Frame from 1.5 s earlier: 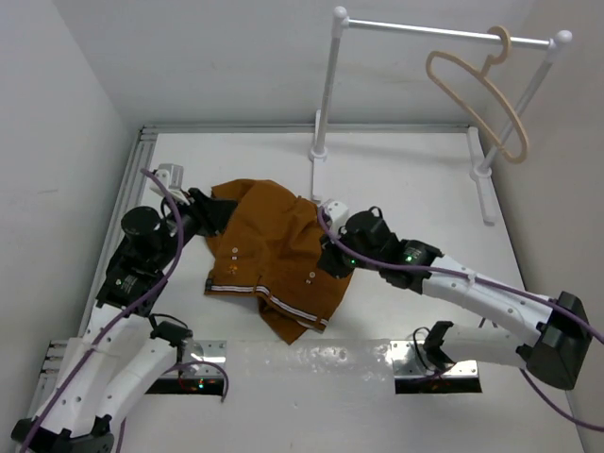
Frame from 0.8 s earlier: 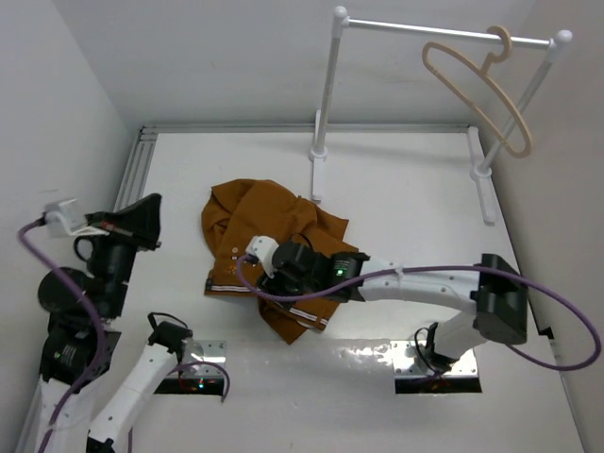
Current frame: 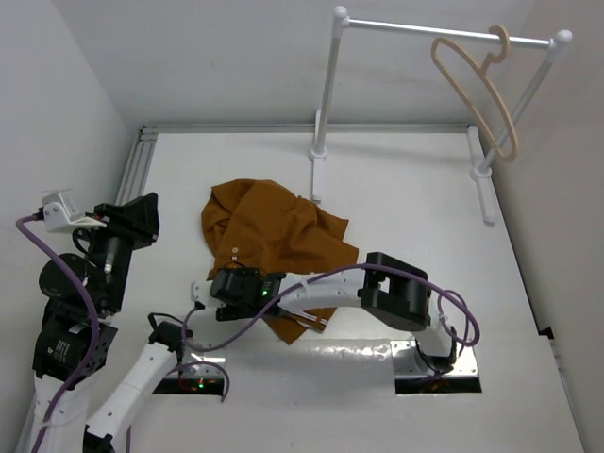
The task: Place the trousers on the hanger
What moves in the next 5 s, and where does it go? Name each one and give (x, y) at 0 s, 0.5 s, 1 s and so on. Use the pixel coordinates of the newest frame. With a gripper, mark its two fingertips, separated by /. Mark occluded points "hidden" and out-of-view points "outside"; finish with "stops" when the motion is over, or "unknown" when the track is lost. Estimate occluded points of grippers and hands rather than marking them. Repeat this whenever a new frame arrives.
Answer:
brown trousers: (277, 253) (279, 251) (281, 250) (293, 236) (302, 227) (301, 227) (307, 228) (303, 226) (302, 244) (329, 238) (338, 237)
robot's left gripper: (150, 193)/(160, 189) (160, 194)/(170, 191) (194, 200)/(207, 196) (227, 244)/(238, 239) (230, 266)/(241, 261) (232, 272)/(242, 267) (237, 231)/(238, 230) (149, 171)/(152, 169) (133, 166)/(135, 165) (170, 165)/(172, 164) (202, 157)/(219, 153)
robot's right gripper: (244, 299)/(244, 274) (243, 277)/(244, 271) (273, 235)/(273, 235) (371, 202)/(371, 202) (385, 172)/(385, 172) (382, 172)/(382, 172) (394, 179)/(394, 179) (406, 179)/(406, 179) (395, 226)/(395, 226) (466, 240)/(466, 240) (474, 224)/(474, 224)

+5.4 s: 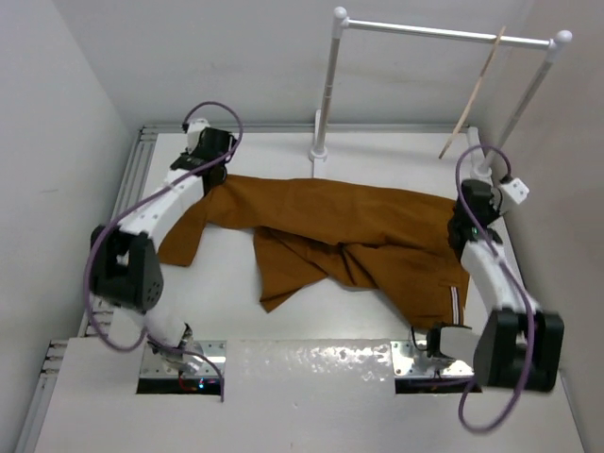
brown trousers: (340, 240) (340, 240) (340, 239) (340, 238) (327, 234) (318, 234) stops
robot's left gripper: (201, 177)/(203, 177) (178, 263)/(187, 254) (186, 268)/(194, 259) (186, 258)/(188, 256) (147, 154)/(148, 151) (144, 182)/(154, 171) (269, 227)/(272, 226) (264, 262)/(276, 261) (268, 265)/(282, 266) stops
robot's right gripper: (472, 205)/(479, 213) (425, 213)/(425, 213) (410, 216)/(410, 216) (407, 217)/(407, 217) (406, 217)/(408, 217) (419, 219)/(419, 219) (444, 221)/(454, 230) (464, 237)/(473, 253) (452, 230)/(464, 248) (467, 225)/(482, 244) (452, 227)/(462, 241)

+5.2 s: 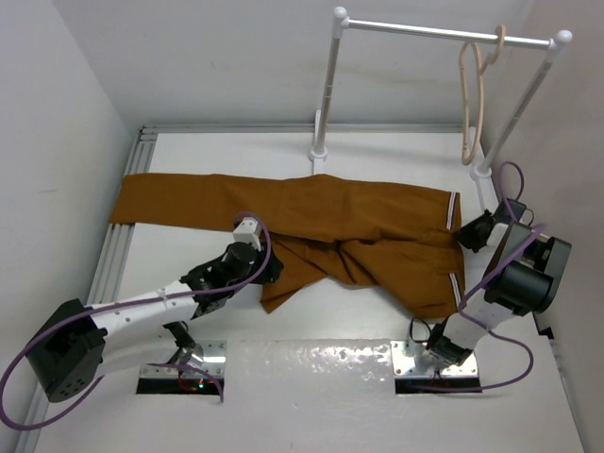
brown trousers: (317, 231) (322, 227) (326, 226) (326, 226) (322, 219) (312, 228) (301, 246) (302, 249) (302, 249) (302, 249) (306, 245)
robot's left gripper: (269, 263)/(282, 264) (264, 272)/(276, 273) (250, 286)/(266, 286) (267, 299)/(274, 300) (246, 234)/(249, 234) (155, 211)/(159, 210) (87, 214)/(109, 203) (143, 198)/(161, 192) (252, 240)/(263, 242) (266, 259)/(274, 261) (268, 259)/(277, 262)
robot's right gripper: (454, 234)/(455, 235) (477, 208)/(477, 208) (477, 194)/(487, 217) (445, 200)/(455, 214) (429, 236)/(431, 238) (421, 227)/(425, 231) (409, 229)/(415, 233) (437, 239)/(437, 239) (451, 219)/(463, 238) (452, 220)/(460, 230) (455, 221)/(455, 221)

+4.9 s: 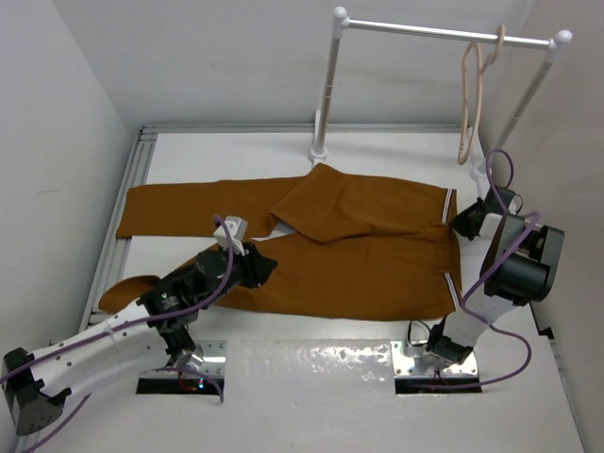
brown trousers: (301, 247) (332, 231) (331, 235) (331, 235) (331, 235) (331, 235) (331, 235) (330, 234) (343, 229) (343, 231) (337, 234)
robot's left gripper: (268, 259)/(276, 261) (263, 259)/(275, 261) (250, 249)/(271, 248) (194, 225)/(212, 216) (176, 231)/(196, 220) (188, 249)/(213, 240) (182, 267)/(200, 258) (190, 256)/(192, 255) (226, 219)/(229, 218) (203, 251)/(220, 246) (216, 213)/(219, 213)
robot's right gripper: (452, 223)/(452, 223) (489, 195)/(489, 195) (474, 201)/(483, 215) (365, 227)/(365, 227) (317, 242)/(317, 242) (327, 251)/(328, 250) stops

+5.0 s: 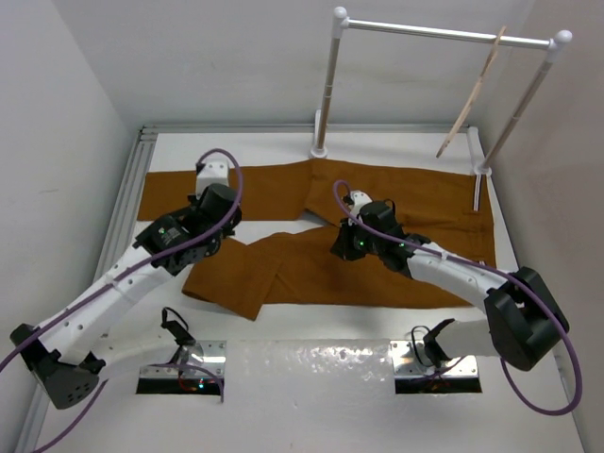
robot's left gripper: (220, 217)/(222, 217) (268, 259)/(279, 262) (261, 271)/(268, 272) (259, 274)/(268, 275) (260, 272)/(262, 272) (224, 213)/(227, 212) (159, 198)/(161, 197) (127, 191)/(129, 190) (115, 227)/(117, 224) (123, 209)/(129, 200) (183, 229)/(186, 228)
robot's right gripper: (332, 249)/(332, 249) (350, 241)/(350, 241) (360, 237)/(360, 237) (358, 239)/(358, 239) (356, 240)/(356, 240) (353, 240)/(353, 240) stops

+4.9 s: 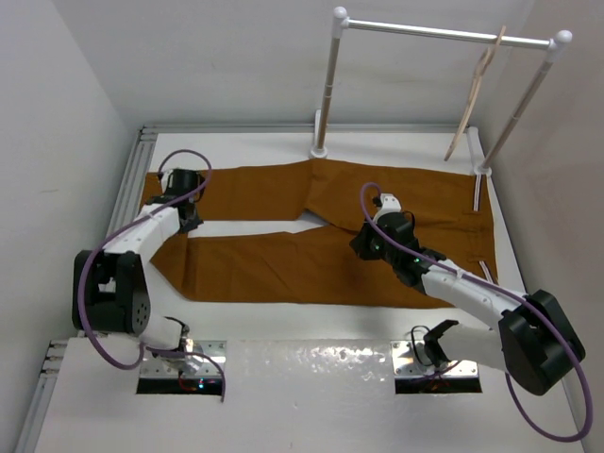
brown trousers: (328, 233) (328, 233) (328, 233) (328, 233) (334, 232) (335, 232) (335, 232) (336, 232) (342, 231) (343, 227) (343, 224)
robot's left gripper: (183, 228)/(186, 228) (183, 229)/(193, 227) (182, 231)/(190, 230) (181, 230)/(183, 230) (173, 187)/(176, 186) (183, 195)/(186, 194) (190, 194)/(193, 193) (188, 194)/(191, 193) (161, 177)/(164, 175) (128, 179)/(130, 176) (135, 207)/(137, 205)
robot's right gripper: (351, 242)/(351, 242) (350, 242)/(350, 242) (351, 242)/(351, 242) (351, 242)/(351, 242) (378, 241)/(378, 241) (483, 289)/(485, 293) (483, 300)/(488, 315) (480, 299)/(481, 301) (499, 276)/(499, 276) (546, 228)/(546, 228) (528, 224)/(528, 224)

